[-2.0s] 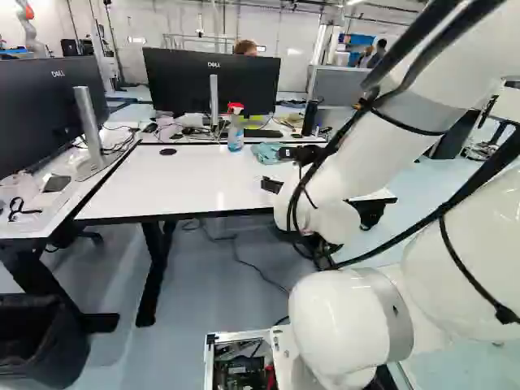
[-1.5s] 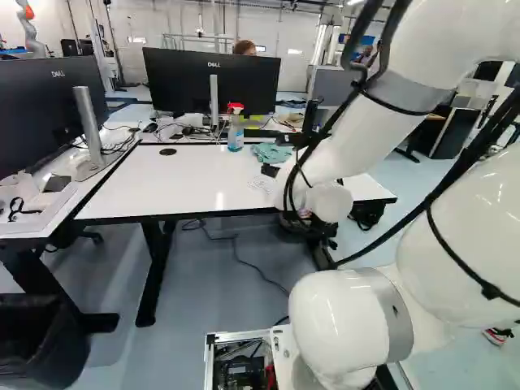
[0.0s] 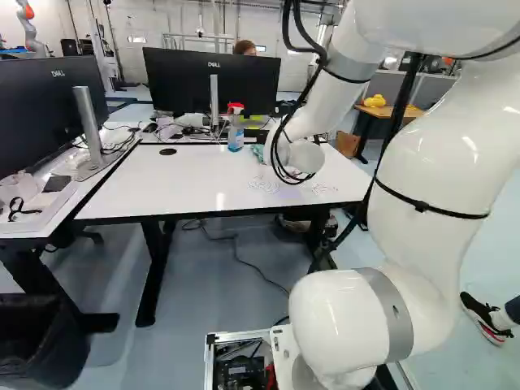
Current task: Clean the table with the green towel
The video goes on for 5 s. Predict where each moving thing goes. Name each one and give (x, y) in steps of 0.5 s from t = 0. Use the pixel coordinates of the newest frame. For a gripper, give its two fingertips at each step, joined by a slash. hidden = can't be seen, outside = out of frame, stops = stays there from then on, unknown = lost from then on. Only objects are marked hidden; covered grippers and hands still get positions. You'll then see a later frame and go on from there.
robot's right gripper: (262, 137)/(292, 138) (260, 137)/(289, 138) (259, 138)/(287, 139) (259, 140)/(285, 141) (258, 142)/(283, 145) (257, 146)/(281, 149) (257, 151)/(281, 155) (261, 152)/(276, 154) (267, 152)/(270, 153) (267, 146)/(270, 147) (268, 140)/(271, 140)

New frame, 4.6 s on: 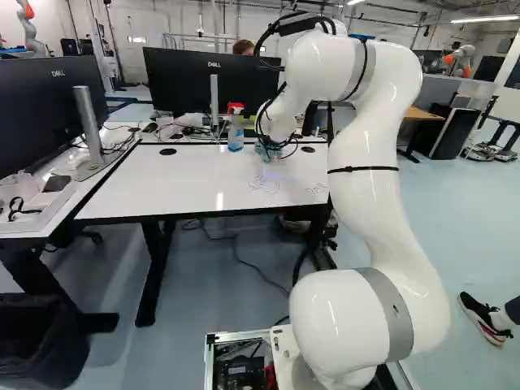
green towel: (269, 149) (268, 146) (268, 142) (266, 143) (266, 149) (266, 154) (266, 158) (266, 166) (266, 173) (266, 178) (267, 183)
robot's right gripper: (267, 145)/(270, 146) (268, 139)/(271, 139) (268, 136)/(271, 137) (267, 140)/(270, 140) (266, 144)/(270, 144) (268, 148)/(271, 149) (268, 152)/(272, 153) (268, 159)/(271, 159) (267, 165)/(271, 166) (267, 172)/(271, 173) (267, 179)/(271, 180)

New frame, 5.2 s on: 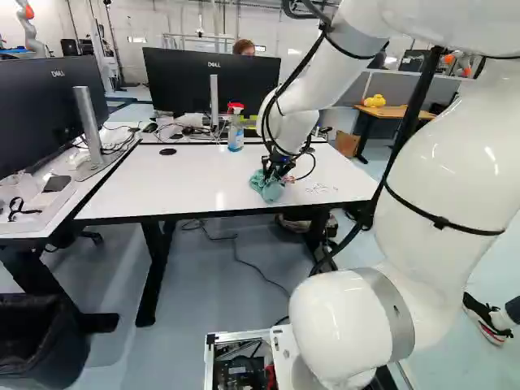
green towel: (267, 185) (267, 187) (269, 190) (276, 187) (281, 184) (276, 178) (265, 176) (253, 175) (247, 179) (252, 184) (263, 186)
robot's right gripper: (267, 182)/(271, 182) (267, 186)/(271, 186) (268, 189)/(272, 190) (279, 189)/(283, 190) (281, 182)/(285, 183) (275, 176)/(279, 177) (264, 173)/(267, 174) (252, 173)/(256, 173) (245, 177)/(249, 177) (250, 183)/(254, 183) (263, 187)/(267, 188)

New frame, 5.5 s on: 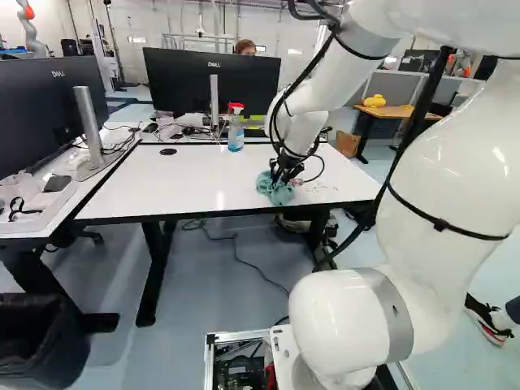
green towel: (275, 188) (271, 184) (267, 180) (259, 182) (258, 189) (266, 192) (276, 193) (277, 191) (264, 188) (251, 186) (242, 184)
robot's right gripper: (274, 187)/(279, 188) (276, 181)/(280, 181) (267, 177)/(271, 178) (257, 180)/(261, 181) (255, 187)/(259, 188) (264, 193)/(269, 193) (277, 192)/(281, 192) (277, 187)/(281, 188) (265, 178)/(269, 178) (251, 178)/(256, 178) (238, 178)/(242, 178)

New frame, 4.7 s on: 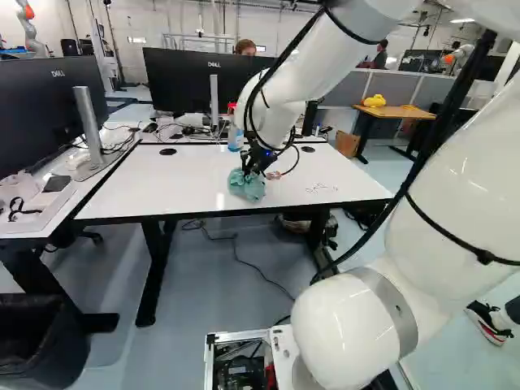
green towel: (246, 184) (240, 184) (233, 184) (241, 180) (252, 176) (254, 174) (254, 176) (254, 177) (254, 179) (254, 180) (262, 175)
robot's right gripper: (246, 178)/(250, 178) (233, 178)/(237, 178) (230, 178)/(234, 178) (240, 174)/(244, 174) (252, 171)/(256, 171) (254, 169)/(258, 169) (254, 174)/(258, 174) (254, 175)/(258, 175) (254, 177)/(258, 177) (254, 178)/(258, 179) (261, 174)/(265, 175)

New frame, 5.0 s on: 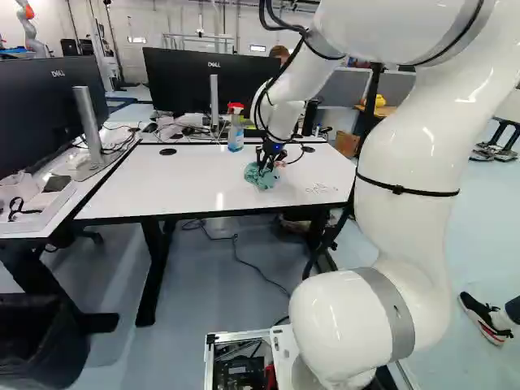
green towel: (262, 175) (258, 172) (249, 175) (247, 182) (252, 186) (261, 186) (270, 182) (279, 179) (274, 174) (263, 176) (256, 180)
robot's right gripper: (261, 174)/(265, 175) (256, 170)/(260, 171) (247, 174)/(251, 174) (245, 180)/(249, 180) (250, 187)/(254, 187) (262, 186)/(266, 187) (273, 183)/(277, 184) (279, 178)/(283, 178) (271, 173)/(275, 174) (261, 174)/(264, 175) (254, 179)/(258, 180)

